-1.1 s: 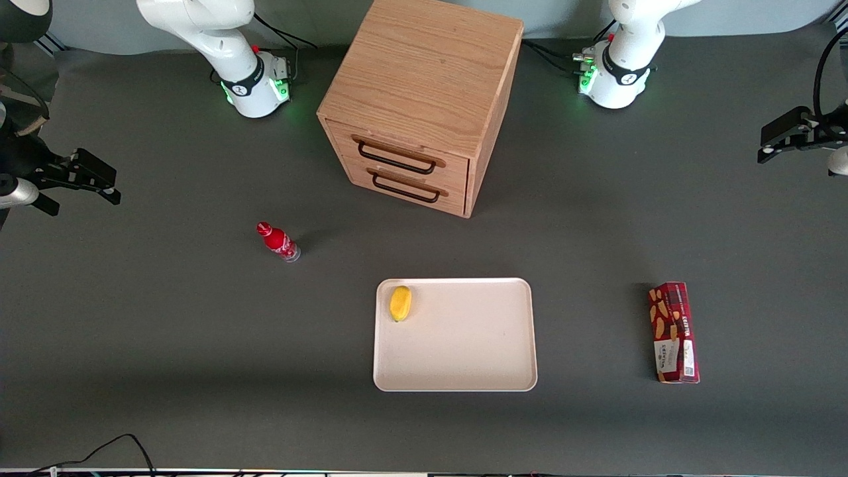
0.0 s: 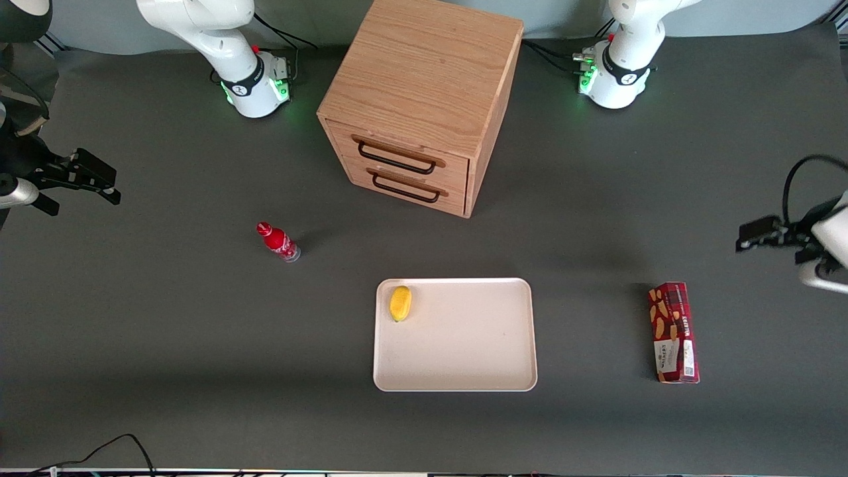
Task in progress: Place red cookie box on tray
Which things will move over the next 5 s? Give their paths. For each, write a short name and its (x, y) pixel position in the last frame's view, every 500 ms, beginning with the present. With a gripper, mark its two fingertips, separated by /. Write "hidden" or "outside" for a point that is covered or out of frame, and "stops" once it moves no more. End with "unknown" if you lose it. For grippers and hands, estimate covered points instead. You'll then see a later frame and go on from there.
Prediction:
red cookie box: (673, 333) (673, 333) (673, 333) (674, 333) (684, 332) (690, 310) (612, 277) (541, 302) (508, 326) stops
gripper: (740, 245)/(795, 256) (703, 318)/(751, 323) (673, 341)/(715, 341) (671, 336)/(692, 337) (684, 340)/(689, 340) (711, 304)/(717, 304) (620, 268)/(626, 267) (534, 312)/(538, 311) (506, 328)/(510, 328) (503, 329)/(510, 328) (493, 334)/(530, 330)

